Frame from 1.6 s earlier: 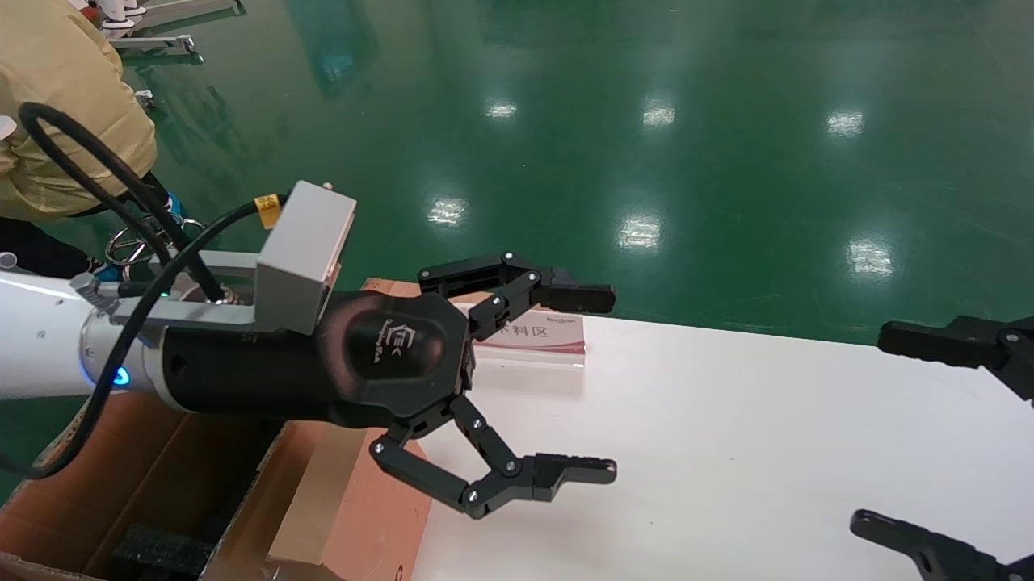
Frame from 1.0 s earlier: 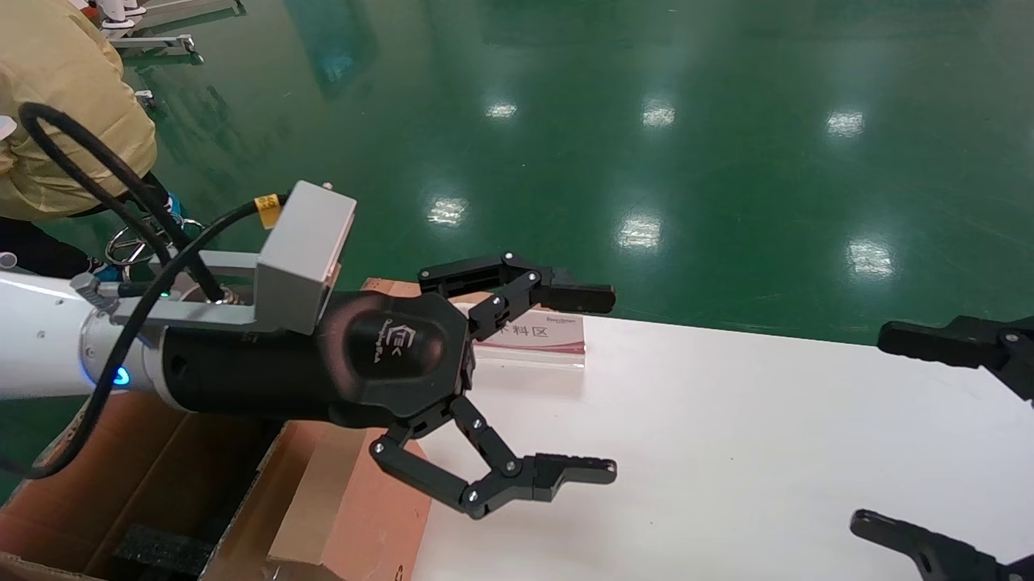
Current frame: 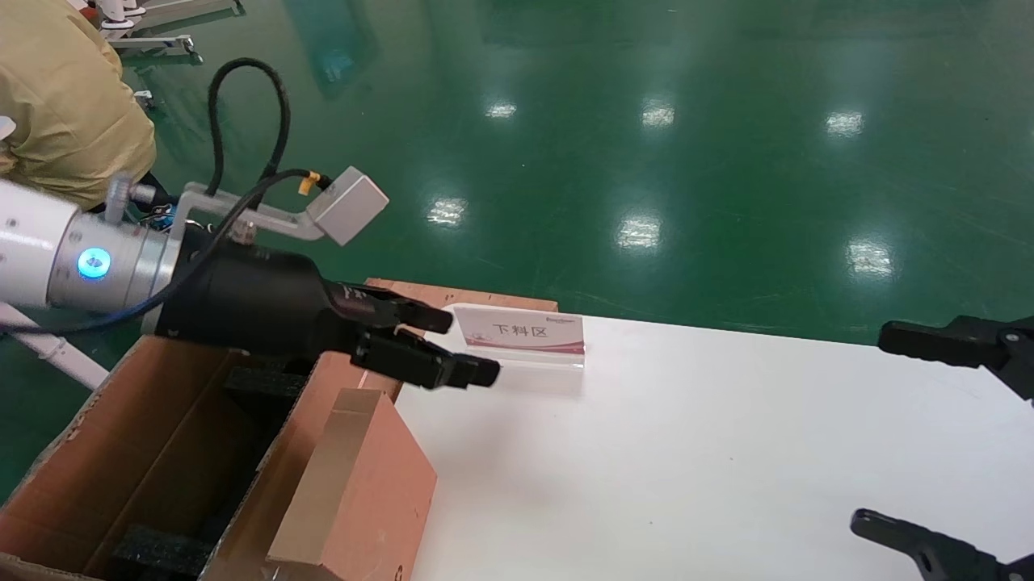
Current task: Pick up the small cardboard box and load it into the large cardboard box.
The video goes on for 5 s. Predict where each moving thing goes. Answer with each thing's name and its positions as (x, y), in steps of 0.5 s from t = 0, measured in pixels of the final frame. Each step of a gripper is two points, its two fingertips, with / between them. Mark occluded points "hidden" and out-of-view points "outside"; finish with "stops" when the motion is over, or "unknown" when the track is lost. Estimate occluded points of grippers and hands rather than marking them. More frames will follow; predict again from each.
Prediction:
small cardboard box: (355, 499) (355, 499) (355, 499) (355, 499) (355, 499) (355, 499) (355, 499) (355, 499) (353, 498) (347, 497) (335, 489)
robot's left gripper: (500, 389)/(470, 334) (477, 378)/(432, 341) (447, 422)/(393, 388) (385, 450)/(324, 417) (377, 484)/(317, 452) (378, 476)/(320, 446) (376, 488)/(318, 458) (378, 492)/(320, 462) (376, 490)/(322, 462) (370, 488)/(332, 468) (354, 464)/(339, 456)
robot's right gripper: (989, 549)/(1003, 371) (989, 549)/(1003, 371) (989, 549)/(1003, 371) (989, 549)/(1003, 371) (989, 549)/(1003, 371) (989, 549)/(1003, 371) (989, 549)/(1003, 371) (989, 548)/(1003, 370) (983, 541)/(997, 373) (962, 507)/(975, 388) (947, 463)/(953, 417)

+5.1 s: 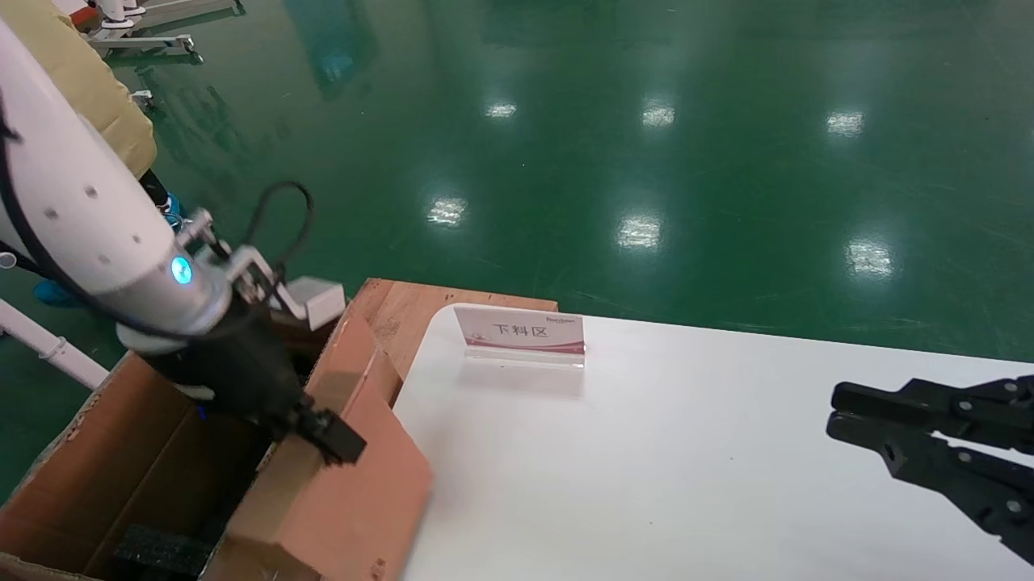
small cardboard box: (333, 487) (259, 322) (183, 219) (95, 363) (97, 403) (121, 417) (123, 441) (121, 457) (129, 436) (125, 432) (123, 424)
robot's left gripper: (348, 445)/(335, 437) (304, 256)/(294, 250) (195, 237)/(183, 230) (99, 358)/(87, 352) (107, 393)/(97, 387) (144, 399)/(135, 394) (153, 427)/(144, 423) (145, 432)/(138, 427) (145, 413)/(137, 408) (137, 410)/(129, 405) (131, 402)/(123, 397)
robot's right gripper: (946, 457)/(951, 421) (946, 443)/(947, 434) (946, 443)/(947, 434) (946, 443)/(947, 434) (946, 450)/(949, 428) (952, 483)/(961, 402) (974, 527)/(988, 379) (988, 547)/(1002, 371) stops

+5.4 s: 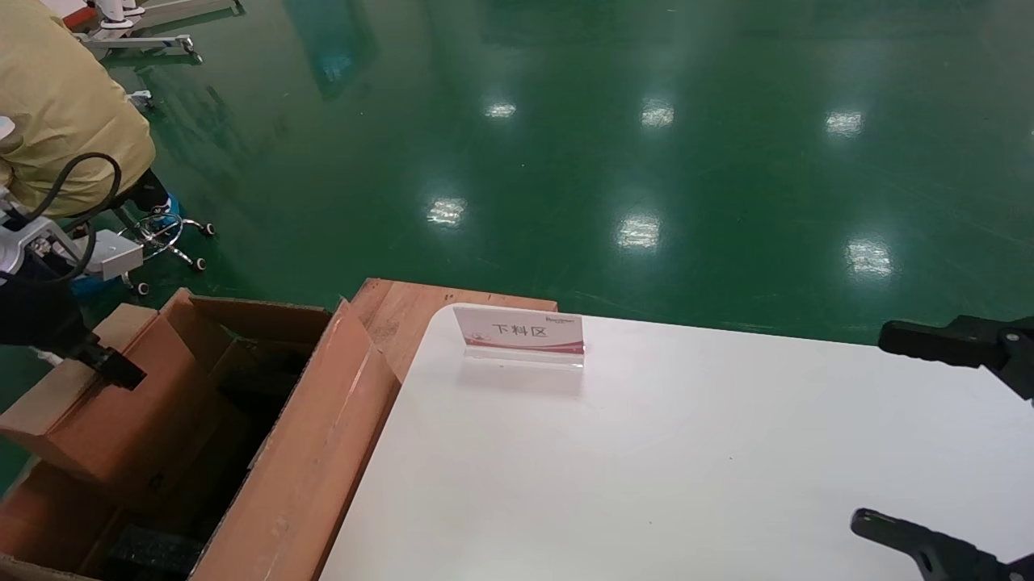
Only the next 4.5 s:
small cardboard box: (123, 410) (135, 419) (137, 431) (138, 439) (170, 455) (221, 475) (231, 479) stops
robot's left gripper: (131, 384)/(124, 379) (138, 393)/(131, 389) (138, 406)/(131, 402) (138, 409)/(125, 402) (156, 394)/(126, 376) (226, 279)/(185, 244) (310, 245)/(271, 205) (464, 326)/(439, 282) (579, 385)/(562, 323) (635, 429)/(628, 330)

